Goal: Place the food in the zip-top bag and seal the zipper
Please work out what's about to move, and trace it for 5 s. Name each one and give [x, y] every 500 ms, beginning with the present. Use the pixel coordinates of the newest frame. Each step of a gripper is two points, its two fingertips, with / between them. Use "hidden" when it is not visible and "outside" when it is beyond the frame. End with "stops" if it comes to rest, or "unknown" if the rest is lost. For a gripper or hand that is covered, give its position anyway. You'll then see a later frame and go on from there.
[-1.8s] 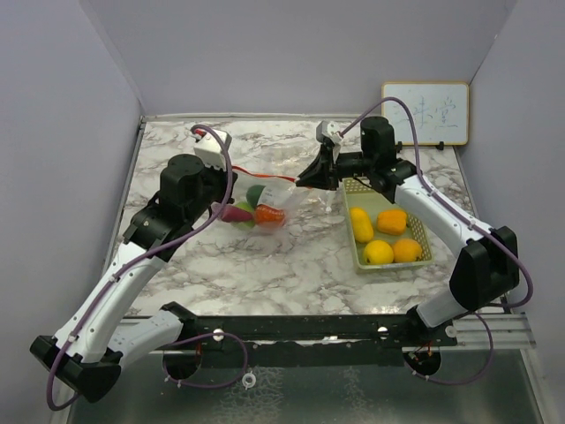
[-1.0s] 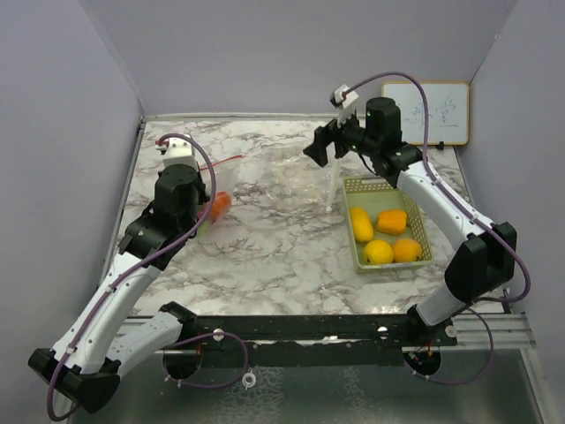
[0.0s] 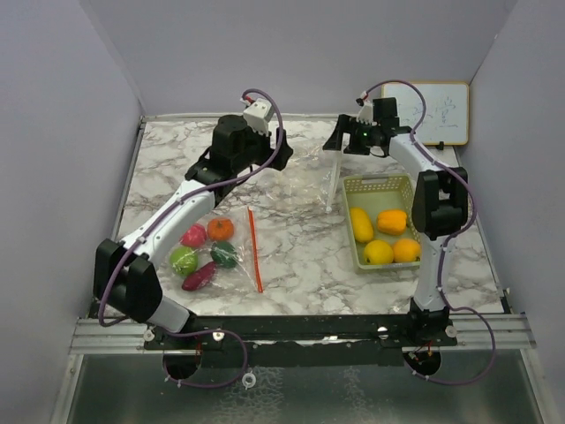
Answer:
clear bag with white dots: [300, 177] [296, 180] [302, 155] [305, 156] [309, 156] [311, 159] [312, 156] [296, 143] [297, 136] stops
robot's left gripper: [270, 141]/[292, 150] [308, 152]/[326, 165] [322, 170]/[340, 185] [326, 167]/[327, 168] [317, 171]/[317, 171] [298, 166]/[299, 166] [303, 166]/[303, 166] [294, 151]/[294, 151] [297, 143]/[297, 143] [289, 151]/[290, 151] [281, 158]/[292, 157]
robot's right gripper: [324, 147]/[343, 151] [325, 150]/[325, 151] [324, 137]/[325, 138] [322, 144]/[322, 144] [325, 137]/[338, 140] [322, 142]/[333, 141] [303, 148]/[315, 140] [312, 173]/[328, 163] [305, 168]/[317, 159] [313, 157]/[314, 156] [315, 151]/[316, 151]

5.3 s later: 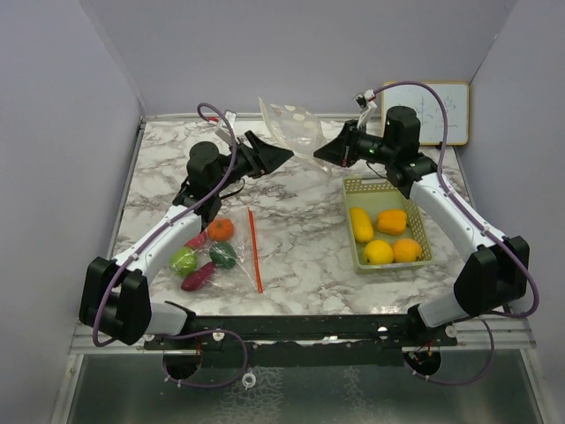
clear bag with white dots: [295, 132] [284, 132] [282, 130] [290, 131] [274, 157] [281, 174] [291, 177] [289, 182] [286, 177] [291, 181] [292, 182]
robot's left gripper: [282, 155]/[292, 152] [289, 155]/[295, 151] [293, 155]/[293, 155] [285, 159]/[286, 159] [269, 169]/[269, 169] [297, 197]/[297, 197] [299, 191]/[299, 191] [258, 180]/[258, 180] [267, 186]/[267, 186] [283, 192]/[283, 192] [284, 192]/[284, 192]
robot's right gripper: [315, 153]/[316, 153] [308, 154]/[308, 153] [311, 146]/[311, 146] [324, 144]/[325, 145] [324, 148]/[344, 146] [307, 162]/[327, 158] [317, 172]/[337, 170] [330, 186]/[352, 182] [317, 173]/[344, 165] [350, 199]/[380, 200] [354, 220]/[379, 222]

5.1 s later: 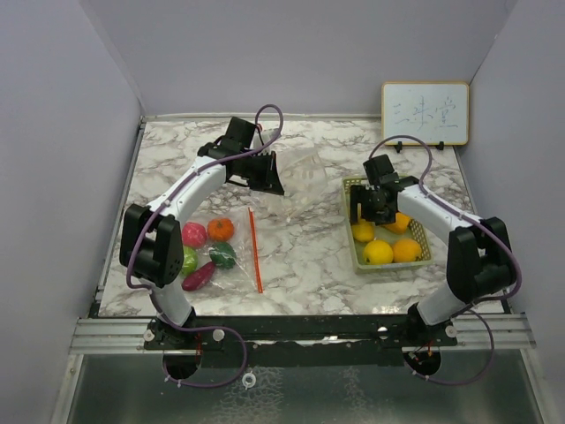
oblong yellow mango: [361, 224] [360, 218] [327, 178] [307, 169] [287, 186] [283, 190] stops
orange-yellow bell pepper: [395, 222] [394, 221] [393, 219] [393, 218] [393, 218] [393, 218] [392, 218] [390, 217] [366, 194] [320, 181] [287, 199]
robot's left gripper: [284, 193]/[284, 193] [285, 192]/[285, 192] [287, 191]/[287, 191] [301, 183]/[301, 183] [305, 179]/[305, 178] stops
robot's right gripper: [352, 221]/[376, 223] [353, 215]/[370, 216] [312, 160]/[324, 159] [304, 156]/[318, 158] [322, 151]/[351, 154] [374, 192]/[405, 200] [379, 212]/[409, 221] [380, 217]/[405, 223] [348, 163]/[370, 169] [302, 165]/[323, 170] [331, 160]/[360, 165]

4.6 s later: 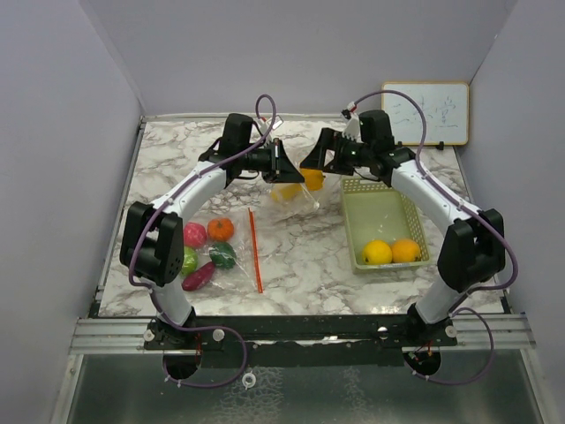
orange-yellow bell pepper: [311, 178] [282, 203] [282, 203] [282, 203] [282, 203] [282, 204] [278, 205] stops
yellow lemon: [377, 253] [377, 253] [377, 253] [376, 253] [364, 208] [328, 185] [306, 192] stops
round orange fruit with leaf: [405, 251] [405, 251] [405, 251] [406, 250] [405, 250] [404, 250] [404, 250] [404, 250] [403, 247] [385, 219] [334, 163]
robot's right gripper: [302, 164]/[323, 169] [344, 175]/[375, 182] [366, 235]/[399, 245] [366, 248]/[391, 254] [361, 205]/[383, 211] [321, 163]/[339, 169] [344, 176]/[375, 185] [392, 233]/[425, 246] [390, 245]/[421, 256] [382, 204]/[404, 214] [317, 158]/[336, 163]

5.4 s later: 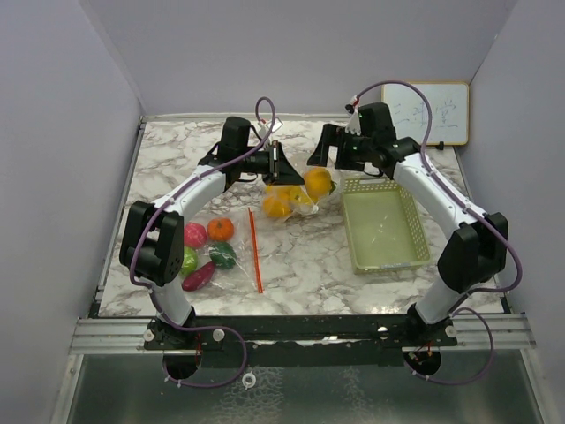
clear bag with white dots: [302, 186] [314, 196] [301, 206] [292, 211] [292, 211] [297, 203] [298, 200] [297, 202] stops
oblong yellow mango: [282, 193] [301, 203] [290, 210] [282, 214] [283, 214] [292, 209] [289, 219] [286, 222] stops
orange-yellow bell pepper: [276, 206] [288, 219] [276, 224] [268, 226] [269, 226] [280, 223] stops
yellow lemon: [304, 195] [321, 209] [313, 219] [305, 223] [305, 224] [313, 218] [308, 212] [304, 212] stops
round orange fruit with leaf: [318, 182] [328, 197] [321, 208] [316, 213] [315, 213] [318, 202] [313, 187] [312, 189] stops
robot's left gripper: [304, 181]/[304, 181] [304, 178]/[304, 178] [296, 188]/[296, 188] [295, 192]/[295, 192] [295, 191]/[295, 191] [290, 185]/[290, 185] [271, 171]/[271, 176] [263, 173]/[274, 188] [276, 167]/[282, 176] [263, 176]/[274, 193] [271, 173]/[280, 188]
robot's right gripper: [308, 162]/[334, 166] [314, 173]/[327, 149] [322, 214]/[324, 188] [313, 225]/[312, 203] [306, 229]/[305, 218] [304, 212]/[304, 210] [299, 195]/[300, 194] [291, 184]/[291, 184] [289, 187]/[289, 187] [285, 183]/[286, 182] [284, 185]/[285, 184]

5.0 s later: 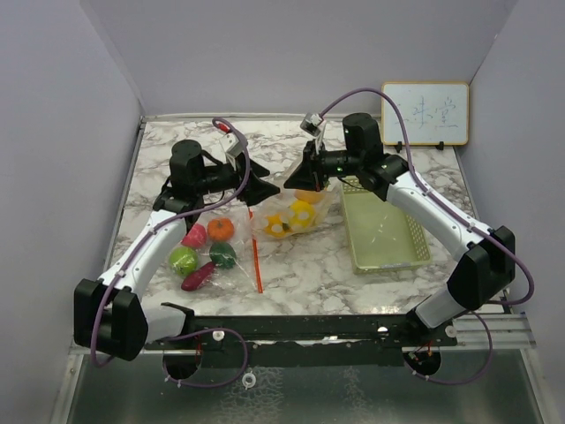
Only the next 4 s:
clear bag with white dots: [294, 203] [294, 204] [296, 210] [296, 211] [296, 209] [293, 206] [288, 193] [288, 191] [290, 188]
oblong yellow mango: [285, 223] [285, 223] [287, 224] [286, 224] [285, 225] [285, 222] [288, 210] stops
orange-yellow bell pepper: [276, 225] [276, 225] [278, 228] [276, 227] [275, 226] [271, 221] [267, 206] stops
yellow lemon: [301, 214] [301, 214] [304, 217] [302, 218] [299, 219] [294, 215] [284, 202] [281, 199] [280, 197]
robot's left gripper: [272, 173]/[281, 189] [284, 185]/[288, 191] [288, 191]/[288, 191] [289, 191]/[289, 191] [289, 193]/[289, 193] [277, 185]/[277, 185] [262, 169]/[262, 169] [255, 168]/[255, 168] [217, 160]/[240, 154]
robot's right gripper: [284, 185]/[284, 184] [284, 185]/[284, 185] [285, 183]/[287, 181] [283, 188]/[283, 172] [279, 181]/[279, 179] [293, 177]/[294, 175] [329, 175]/[331, 173] [343, 175]/[346, 173] [330, 154]/[358, 142]

